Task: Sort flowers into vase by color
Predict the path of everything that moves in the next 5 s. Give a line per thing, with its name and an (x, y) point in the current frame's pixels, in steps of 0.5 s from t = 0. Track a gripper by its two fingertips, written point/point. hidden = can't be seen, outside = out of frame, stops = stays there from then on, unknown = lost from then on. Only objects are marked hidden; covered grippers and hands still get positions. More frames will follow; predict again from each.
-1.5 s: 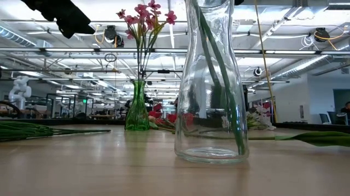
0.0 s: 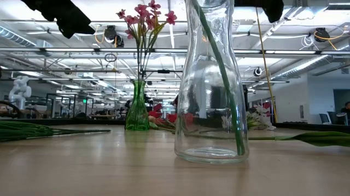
robot's left gripper: (94, 32)/(89, 23) (94, 32)/(89, 23) (94, 32)/(89, 23) (94, 33)/(90, 24) (95, 34)/(92, 26) (95, 34)/(92, 26) (95, 34)/(92, 26) (96, 35)/(92, 27) (98, 41)/(95, 34) (98, 44)/(97, 35) (98, 30)/(94, 19)
robot's right gripper: outside/(227, 5) (200, 26)/(205, 31) (191, 45)/(194, 50) (192, 56)/(196, 60) (194, 60)/(197, 65) (194, 61)/(197, 65) (194, 61)/(197, 65) (194, 60)/(197, 64) (193, 59)/(196, 63) (195, 63)/(199, 67) (197, 66)/(200, 69)

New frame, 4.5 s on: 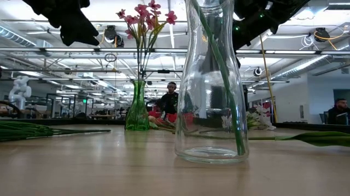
white flower bunch: (255, 119) (255, 119) (255, 119) (255, 119) (255, 119) (255, 119) (255, 119) (249, 120) (240, 121) (231, 110) (221, 50)
robot's left gripper: (98, 44)/(97, 35) (98, 30)/(94, 19) (95, 26)/(89, 15) (95, 26)/(89, 15) (95, 26)/(89, 15) (92, 32)/(85, 23) (90, 35)/(84, 27) stops
robot's right gripper: (195, 63)/(199, 67) (197, 66)/(200, 69) (190, 54)/(196, 62) (216, 82)/(223, 86) (208, 74)/(214, 79) (216, 82)/(219, 83) (224, 97)/(233, 97) (224, 115)/(235, 117) (230, 128)/(240, 130) (231, 130)/(231, 130) (225, 83)/(225, 83)

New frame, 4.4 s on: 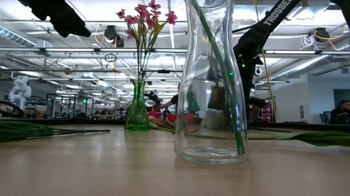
white flower bunch: (232, 122) (223, 62) (216, 14) hidden (168, 7) (157, 16) (145, 24) (141, 45) (136, 46) (135, 45) (135, 44)
robot's right gripper: (232, 130)/(233, 130) (237, 102)/(237, 102) (220, 14)/(221, 14) outside outside (149, 8)/(149, 8) (143, 30)/(143, 30) (137, 52)/(137, 52) (135, 55)/(137, 57) (133, 52)/(137, 57) (146, 50)/(150, 56)

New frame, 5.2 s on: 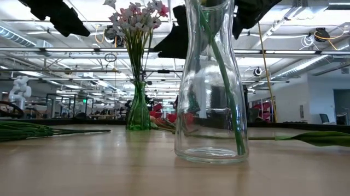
red flower bunch: (174, 118) (174, 118) (174, 118) (174, 118) (174, 118) (174, 118) (176, 118) (179, 119) (190, 117) (230, 106) (259, 79)
robot's right gripper: (155, 50)/(158, 55) (176, 63)/(181, 71) (197, 82)/(204, 89) (201, 87)/(210, 92) (199, 87)/(205, 91) (185, 89)/(192, 94) (172, 112)/(181, 116) (175, 131)/(182, 132) (199, 127)/(199, 127) (240, 113)/(241, 113) (275, 89)/(275, 90)

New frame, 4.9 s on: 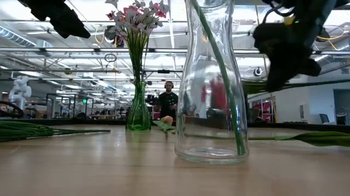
red flower bunch: (253, 89) (283, 36) (301, 3) hidden (217, 10) (216, 25) (215, 27) (217, 38) (221, 52) stops
robot's right gripper: (268, 92)/(269, 92) (260, 37)/(261, 37) outside outside outside outside outside outside outside outside/(229, 9) (279, 43)/(272, 59)

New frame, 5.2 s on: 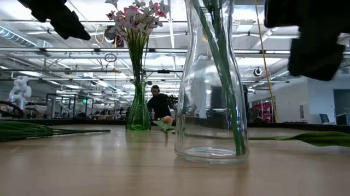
red flower bunch: (27, 131) (27, 131) (27, 131) (27, 131) (27, 131) (27, 131) (27, 131) (26, 131) (37, 115) (68, 76) hidden
robot's left gripper: (90, 39)/(83, 31) (90, 45)/(83, 37) (88, 46)/(86, 35) (83, 50)/(73, 41) (82, 61)/(59, 65) (53, 100)/(33, 105) (24, 108)/(5, 116) (19, 146)/outside (13, 150)/(5, 151) (53, 109)/(50, 110) (21, 14)/(17, 12)
robot's right gripper: (298, 56)/(294, 74) outside (334, 98)/(333, 100) (291, 102)/(291, 103) (272, 102)/(273, 103) (267, 102)/(267, 103) (266, 102)/(267, 103) (262, 101)/(263, 102) (284, 114)/(285, 115) (291, 109)/(291, 109) (316, 103)/(315, 103)

